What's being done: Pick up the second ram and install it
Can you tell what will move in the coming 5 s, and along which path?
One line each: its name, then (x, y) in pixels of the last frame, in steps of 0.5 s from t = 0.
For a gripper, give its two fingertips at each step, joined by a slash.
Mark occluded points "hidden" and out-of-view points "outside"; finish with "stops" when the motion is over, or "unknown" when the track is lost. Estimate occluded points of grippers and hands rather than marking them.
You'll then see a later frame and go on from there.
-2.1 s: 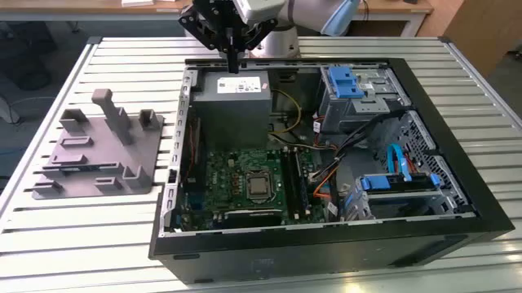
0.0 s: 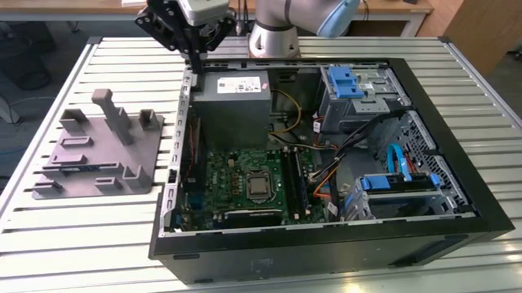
gripper: (208, 71)/(207, 71) (193, 71)/(192, 71) (178, 71)/(178, 71) (165, 71)/(165, 71) (152, 71)/(152, 71) (140, 71)/(140, 71) (130, 71)/(130, 71) (120, 71)/(120, 71) (110, 71)/(110, 71) (102, 71)/(102, 71) (92, 71)/(92, 71)

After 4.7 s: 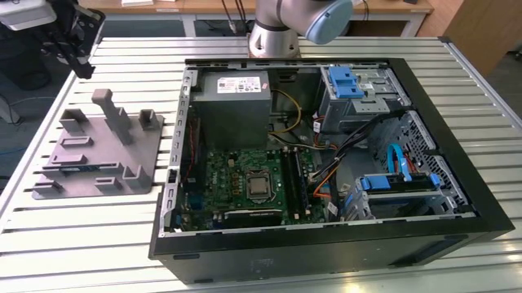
gripper: (98, 71)/(98, 71) (88, 72)/(88, 72) (79, 72)/(79, 72) (70, 72)/(69, 72) (62, 72)/(62, 72) (58, 74)/(57, 74) (57, 78)/(57, 78) (57, 83)/(57, 83) (58, 88)/(58, 88) (59, 93)/(59, 93) (61, 98)/(61, 98)

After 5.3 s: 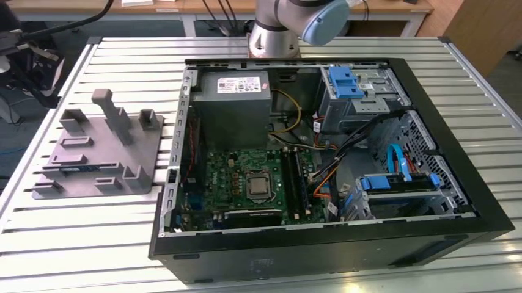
gripper: (62, 100)/(62, 100) (63, 104)/(63, 104) (64, 107)/(64, 107) (66, 109)/(65, 109) (67, 111)/(66, 111) (68, 113)/(68, 113) (69, 115)/(69, 115) (70, 117)/(69, 117) (71, 119)/(70, 119) (72, 121)/(71, 121) (73, 123)/(73, 123)

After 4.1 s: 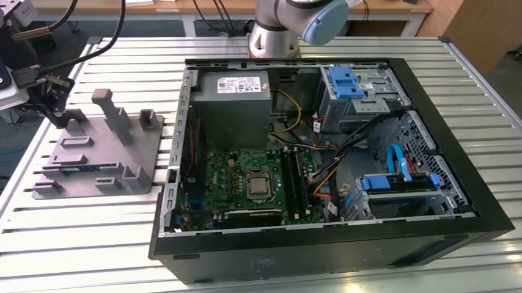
gripper: (71, 119)/(71, 119) (72, 121)/(72, 121) (73, 123)/(73, 123) (74, 125)/(74, 125) (75, 126)/(75, 126) (76, 128)/(76, 128) (77, 130)/(77, 130) (78, 132)/(78, 132) (74, 139)/(74, 139) (72, 144)/(72, 144) (74, 148)/(74, 148)

